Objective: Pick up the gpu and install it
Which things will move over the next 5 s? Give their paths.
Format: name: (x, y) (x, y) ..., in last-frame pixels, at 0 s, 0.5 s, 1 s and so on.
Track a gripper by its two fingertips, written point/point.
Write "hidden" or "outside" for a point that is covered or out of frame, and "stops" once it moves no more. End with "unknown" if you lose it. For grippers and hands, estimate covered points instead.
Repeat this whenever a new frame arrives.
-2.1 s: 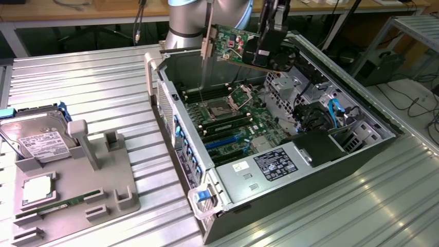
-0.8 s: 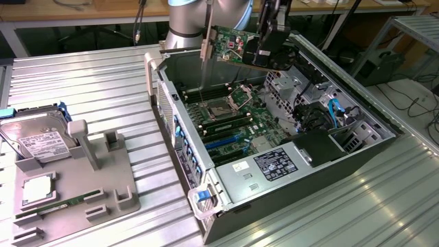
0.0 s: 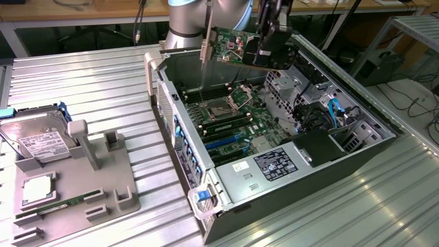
green graphics card: (249, 48) (249, 48) (249, 49) (250, 49) (250, 51) (250, 54) (249, 58) (248, 63) (246, 67) (246, 69) (245, 71)
gripper: (258, 57)/(260, 63) (258, 57)/(260, 63) (258, 57)/(260, 63) (257, 57)/(260, 63) (257, 57)/(260, 63) (257, 58)/(262, 64) (256, 59)/(261, 66) (254, 66)/(259, 72) (253, 70)/(258, 76) stops

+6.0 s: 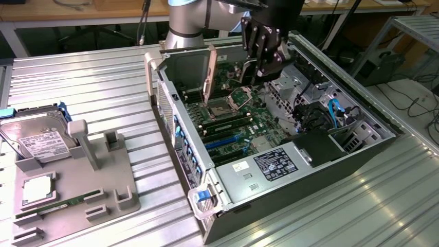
green graphics card: (244, 74) (244, 75) (244, 77) (244, 78) (243, 79) (243, 81) (242, 82) (242, 83) stops
gripper: (251, 76)/(256, 82) (251, 77)/(255, 83) (250, 78)/(255, 84) (250, 79)/(255, 85) (250, 80)/(254, 86) (249, 81)/(254, 87) (249, 83)/(253, 89) (248, 84)/(253, 90) stops

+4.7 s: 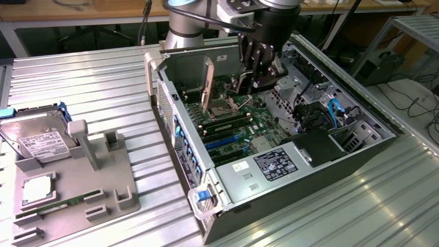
green graphics card: (241, 86) (241, 87) (241, 88) (241, 89) (241, 90) (240, 91) (240, 92) stops

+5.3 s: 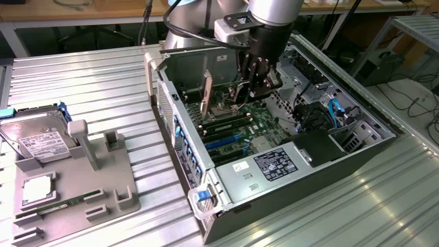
green graphics card: (239, 96) (239, 97) (239, 98) (239, 99) (238, 100) (238, 101) (238, 102) (238, 103) stops
gripper: (245, 95)/(249, 101) (245, 95)/(249, 101) (245, 96)/(248, 102) (244, 97)/(248, 103) (244, 98)/(248, 104) (244, 99)/(248, 105) (243, 100)/(247, 106) (243, 101)/(247, 106) stops

